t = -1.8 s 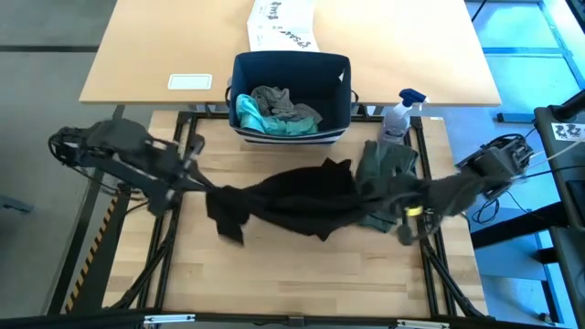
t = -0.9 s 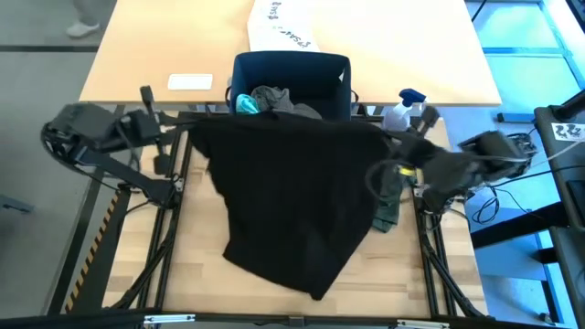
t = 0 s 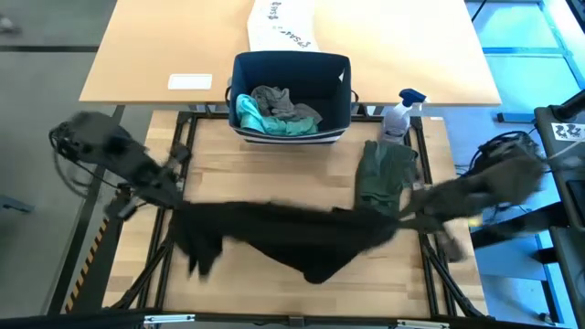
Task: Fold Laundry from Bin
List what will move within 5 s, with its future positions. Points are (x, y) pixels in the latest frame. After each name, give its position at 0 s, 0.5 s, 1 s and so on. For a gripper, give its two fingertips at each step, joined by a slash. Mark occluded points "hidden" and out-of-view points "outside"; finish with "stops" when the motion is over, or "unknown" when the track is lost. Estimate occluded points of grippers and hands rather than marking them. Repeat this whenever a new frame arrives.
black t-shirt: (283, 233) (294, 218) (307, 244) (307, 242) (306, 241) (305, 239) (298, 236) (289, 233) stops
robot's left gripper: (181, 206)/(181, 206) (196, 130)/(196, 131) (229, 169)/(229, 169) (235, 160)/(235, 160) (247, 171)/(249, 178) (247, 208)/(249, 214) (225, 193)/(229, 199) (222, 192)/(225, 198) (243, 202)/(245, 209) stops
robot's right gripper: (389, 223)/(388, 221) (390, 142)/(391, 140) (358, 166)/(359, 165) (356, 154)/(356, 153) (353, 151)/(360, 143) (325, 212)/(328, 201) (311, 205)/(315, 195) (295, 208)/(297, 198) (350, 179)/(356, 170) (353, 172)/(360, 165) (342, 182)/(347, 172)

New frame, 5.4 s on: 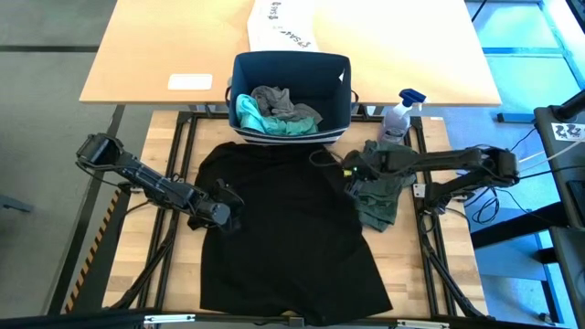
robot's left gripper: (243, 203)/(245, 209) (243, 202)/(246, 209) (243, 201)/(245, 208) (243, 201)/(245, 208) (241, 203)/(243, 210) (211, 198)/(215, 204) (201, 210)/(205, 215) (193, 222)/(197, 228) (203, 206)/(206, 212) (192, 220)/(196, 228) (192, 212)/(195, 220)
robot's right gripper: (345, 177)/(350, 169) (339, 171)/(343, 165) (348, 158)/(349, 157) (366, 133)/(366, 132) (354, 136)/(360, 130) (335, 189)/(339, 180) (337, 235)/(339, 226) (344, 237)/(344, 228) (328, 222)/(330, 212) (318, 222)/(321, 213) (316, 220)/(319, 212)

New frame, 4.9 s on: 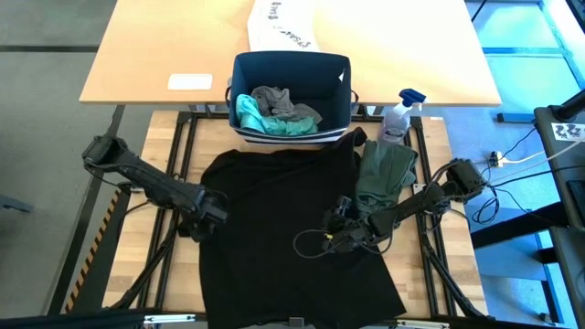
robot's left gripper: (190, 215)/(193, 224) (195, 187)/(198, 196) (196, 186)/(200, 194) (193, 190)/(198, 198) (191, 190)/(192, 190) (197, 188)/(198, 188) (218, 188)/(218, 188) (251, 189)/(251, 189) (239, 173)/(241, 177) (216, 180)/(219, 184) (225, 178)/(227, 181)

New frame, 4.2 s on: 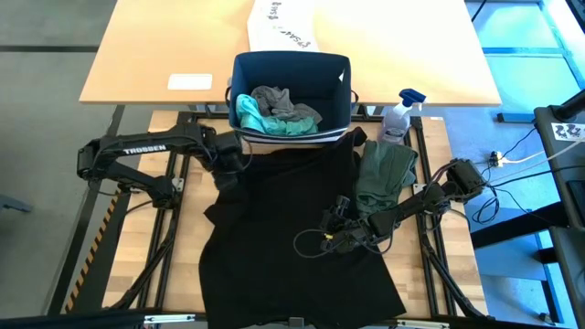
robot's left gripper: (222, 170)/(225, 174) (220, 181)/(223, 184) (229, 183)/(231, 186) (248, 198)/(249, 202) (225, 196)/(227, 199) (230, 203)/(231, 208) (229, 202)/(231, 211) (223, 204)/(223, 204) (254, 211)/(254, 212) (275, 218)/(275, 219) (259, 201)/(259, 208)

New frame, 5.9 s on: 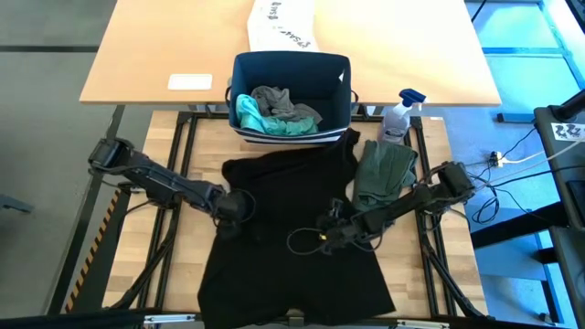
robot's left gripper: (227, 215)/(229, 221) (212, 218)/(214, 224) (233, 208)/(235, 214) (256, 204)/(257, 210) (222, 226)/(222, 232) (252, 217)/(253, 224) (259, 220)/(259, 226) (242, 225)/(240, 231) (261, 222)/(261, 222) (278, 194)/(278, 196) (252, 216)/(252, 222)
robot's right gripper: (316, 230)/(318, 221) (312, 231)/(314, 222) (303, 223)/(306, 214) (303, 220)/(305, 211) stops

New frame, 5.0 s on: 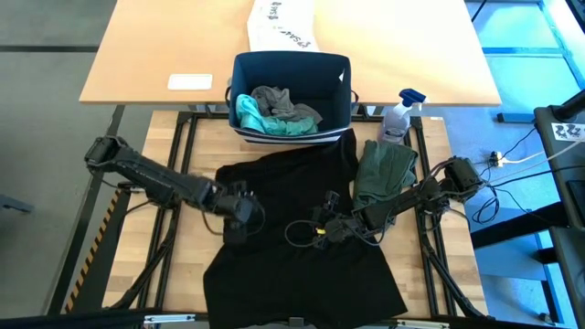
black t-shirt: (296, 241) (290, 241) (283, 240) (284, 241) (286, 245) (288, 250) stops
robot's left gripper: (252, 216)/(252, 222) (229, 219)/(229, 224) (196, 218)/(197, 223) (249, 231)/(249, 238) (249, 231)/(250, 236) (253, 237)/(253, 242) (253, 236)/(254, 242) (254, 234)/(254, 239) (255, 232)/(256, 237) stops
robot's right gripper: (304, 218)/(306, 210) (310, 222)/(312, 213) (322, 237)/(324, 229) (308, 218)/(311, 210) (321, 240)/(323, 232) (332, 213)/(335, 203) (358, 179)/(361, 166) (355, 177)/(357, 168) (351, 174)/(351, 173) (347, 187)/(348, 186) (324, 205)/(326, 199)

